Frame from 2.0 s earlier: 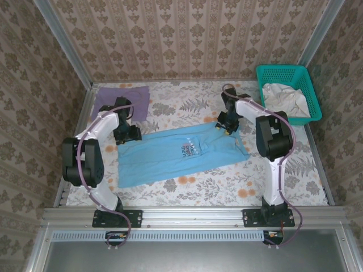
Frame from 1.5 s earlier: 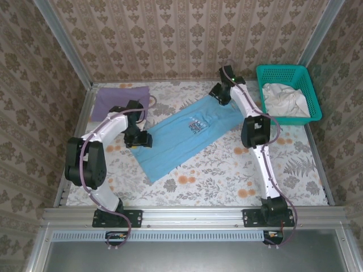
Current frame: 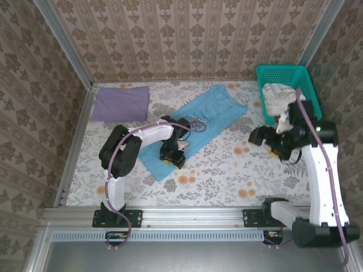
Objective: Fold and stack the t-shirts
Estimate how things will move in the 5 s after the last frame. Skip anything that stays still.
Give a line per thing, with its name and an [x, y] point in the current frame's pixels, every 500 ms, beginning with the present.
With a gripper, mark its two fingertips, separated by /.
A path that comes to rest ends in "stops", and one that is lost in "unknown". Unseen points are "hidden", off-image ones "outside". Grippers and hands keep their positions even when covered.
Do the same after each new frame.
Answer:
light blue t-shirt: [191, 131] [199, 134] [205, 137] [205, 137] [205, 137] [203, 137] [196, 139] [191, 141] stops
robot's left gripper: [169, 165]/[177, 169] [202, 170]/[211, 172] [206, 163]/[223, 164] [150, 143]/[162, 138] [147, 144]/[157, 140] [138, 144]/[149, 142] [135, 147]/[147, 145] [138, 150]/[152, 148] [148, 167]/[158, 165] [155, 172]/[163, 170] [160, 180]/[167, 179]
robot's right gripper: [251, 141]/[268, 151] [241, 168]/[256, 178] [241, 163]/[255, 174] [232, 130]/[238, 136] [219, 96]/[225, 101] [208, 99]/[216, 102] [191, 102]/[199, 105] [180, 94]/[192, 99] [203, 81]/[222, 83] [236, 148]/[250, 154] [219, 185]/[227, 191]

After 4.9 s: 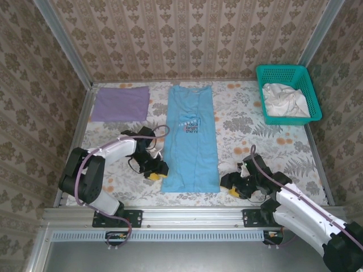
light blue t-shirt: [191, 141] [191, 141] [191, 141] [191, 141] [191, 141] [192, 143] [193, 132] [192, 126] stops
robot's left gripper: [159, 179]/[166, 177] [160, 187]/[168, 186] [161, 190]/[169, 189] [158, 189]/[167, 189] [161, 191]/[161, 191] [163, 191]/[163, 191] [164, 167]/[164, 167] [167, 134]/[167, 134] [170, 124]/[170, 124] [157, 119]/[165, 114] [181, 146]/[184, 145]
robot's right gripper: [220, 185]/[229, 192] [215, 187]/[223, 192] [213, 188]/[219, 191] [213, 187]/[218, 189] [216, 189]/[217, 189] [219, 190]/[220, 191] [218, 166]/[218, 166] [214, 131]/[214, 132] [214, 124]/[215, 125] [216, 117]/[223, 125] [202, 149]/[203, 150]

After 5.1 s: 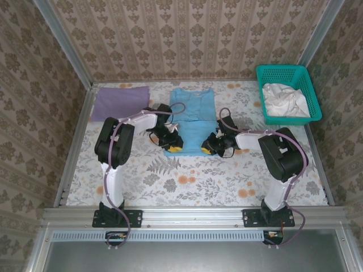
light blue t-shirt: [192, 123] [193, 130] [194, 136] [194, 142] [194, 141] [194, 141] [194, 141] [194, 141] [194, 141] [194, 141] [194, 145]
robot's left gripper: [178, 151]/[182, 150] [172, 168]/[177, 168] [170, 142]/[176, 140] [175, 144]/[178, 143] [167, 137]/[175, 134] [159, 162]/[166, 158] [164, 178]/[170, 174] [167, 179]/[170, 177] [166, 178]/[171, 176] [166, 178]/[170, 177] [167, 177]/[167, 177]
robot's right gripper: [202, 149]/[203, 151] [208, 166]/[209, 167] [213, 150]/[217, 153] [213, 144]/[214, 145] [216, 139]/[221, 144] [223, 163]/[230, 170] [220, 173]/[227, 178] [221, 174]/[226, 178] [221, 174]/[225, 177] [221, 172]/[226, 175] [222, 174]/[222, 174]

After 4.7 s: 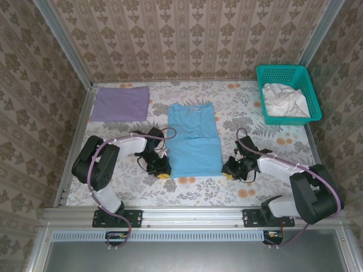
light blue t-shirt: [194, 141] [195, 147] [195, 149] [195, 144] [194, 139] [194, 138] [194, 137] [193, 140] [192, 147] stops
robot's left gripper: [167, 177]/[169, 177] [166, 178]/[166, 178] [167, 177]/[167, 177] [170, 146]/[170, 146] [176, 113]/[176, 113] [166, 103]/[173, 96] [186, 137]/[191, 136] [174, 155]/[179, 154] [167, 136]/[174, 135] [182, 130]/[186, 129] [171, 132]/[176, 130]
robot's right gripper: [222, 173]/[225, 175] [221, 176]/[221, 176] [223, 189]/[223, 189] [218, 160]/[218, 161] [223, 126]/[223, 127] [228, 105]/[234, 115] [202, 142]/[206, 145] [200, 152]/[203, 155] [201, 148]/[205, 152] [207, 134]/[209, 136] [206, 128]/[209, 133]

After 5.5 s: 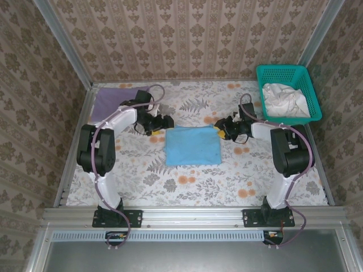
light blue t-shirt: [193, 146] [193, 146] [193, 146] [193, 146] [193, 146] [193, 146] [195, 133] [185, 121] [166, 107] [144, 93] [138, 91]
robot's left gripper: [160, 133]/[173, 128] [166, 150]/[176, 145] [172, 152]/[179, 144] [159, 155]/[170, 145] [161, 148]/[173, 144] [169, 145]/[174, 144] [180, 130]/[180, 130] [172, 108]/[172, 108] [156, 95]/[156, 95] [138, 82]/[138, 82] [129, 81]/[129, 81]
robot's right gripper: [214, 127]/[217, 133] [208, 137]/[212, 142] [207, 137]/[211, 143] [206, 137]/[211, 143] [206, 137]/[211, 143] [207, 137]/[212, 143] [216, 135]/[222, 141] [230, 138]/[236, 144] [232, 145]/[238, 151] stops

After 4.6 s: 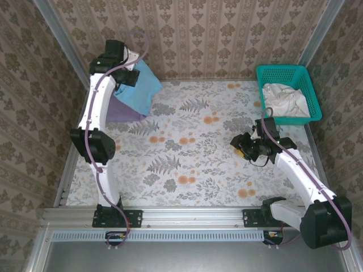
light blue t-shirt: [138, 89] [138, 91] [124, 104] stops
robot's left gripper: [133, 79]/[133, 79] [129, 81]/[129, 81] [103, 95]/[110, 95] [94, 78]/[115, 76] [118, 114]/[138, 109] [87, 155]/[106, 145] [99, 139]/[118, 134] [107, 128]/[126, 127] [109, 129]/[129, 128] stops
robot's right gripper: [231, 145]/[237, 151] [231, 142]/[236, 148] [231, 140]/[236, 146] [233, 132]/[242, 140] [258, 126]/[277, 137] [255, 136]/[277, 140] [253, 138]/[274, 140] [249, 127]/[269, 129] [246, 122]/[266, 123] stops

